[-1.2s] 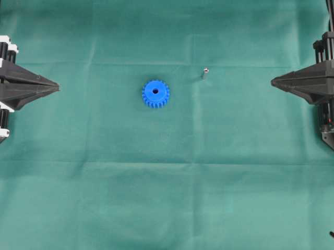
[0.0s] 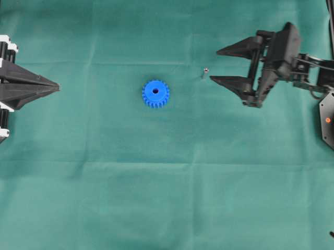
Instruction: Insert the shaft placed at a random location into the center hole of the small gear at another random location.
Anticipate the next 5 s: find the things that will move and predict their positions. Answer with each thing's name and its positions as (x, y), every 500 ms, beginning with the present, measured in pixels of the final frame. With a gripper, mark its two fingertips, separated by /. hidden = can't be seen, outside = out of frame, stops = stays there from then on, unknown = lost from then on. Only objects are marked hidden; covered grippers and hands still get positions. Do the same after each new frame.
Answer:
small metal shaft: (205, 73) (205, 73) (204, 73) (205, 69) (206, 65) (184, 72) (159, 78) (153, 81) stops
robot's right gripper: (207, 78)/(214, 49) (196, 79)/(203, 54) (199, 69)/(200, 65) (200, 63)/(201, 59) (203, 59)/(204, 55) (178, 69)/(179, 64) (149, 76)/(150, 71) (146, 78)/(146, 73) (142, 83)/(143, 79) (143, 81)/(144, 77) (145, 81)/(146, 77)

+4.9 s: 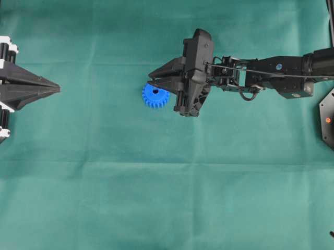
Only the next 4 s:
small metal shaft: (152, 83) (154, 86) (154, 87) hidden hidden (156, 92) stops
robot's right gripper: (145, 81)/(146, 76) (144, 84)/(145, 80) (146, 87)/(147, 82) (147, 90)/(148, 86) (147, 92)/(148, 87) (143, 102)/(146, 76) (142, 96)/(146, 68) (159, 95)/(163, 66) (192, 94)/(196, 65)

